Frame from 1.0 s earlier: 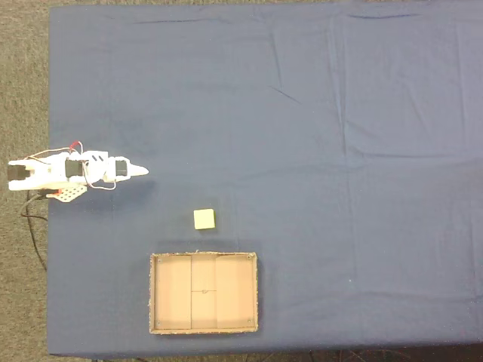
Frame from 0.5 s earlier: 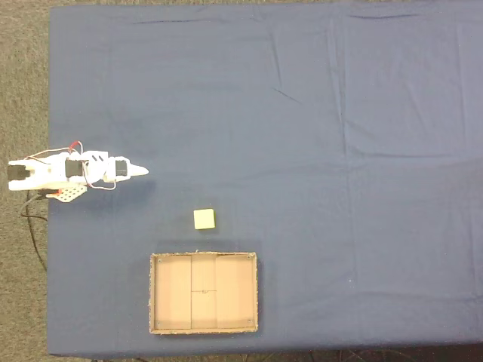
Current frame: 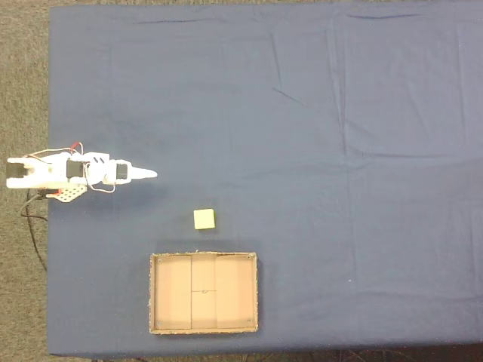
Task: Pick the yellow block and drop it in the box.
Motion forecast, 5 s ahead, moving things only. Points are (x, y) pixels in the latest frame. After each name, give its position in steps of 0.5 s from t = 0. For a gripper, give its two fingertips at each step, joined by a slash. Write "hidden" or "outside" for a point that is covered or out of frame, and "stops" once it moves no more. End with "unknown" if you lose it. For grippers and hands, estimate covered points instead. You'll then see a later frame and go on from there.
yellow block: (205, 219) (205, 219) (203, 220) (202, 220) (187, 246) (178, 289) (203, 297) stops
gripper: (148, 177)/(157, 175) (178, 208)/(208, 202) (189, 222)/(218, 216) (194, 221)/(211, 217) (187, 229)/(202, 226) (189, 295)/(202, 297) (188, 270)/(206, 271) (154, 167)/(154, 167) (148, 172)/(148, 172) stops

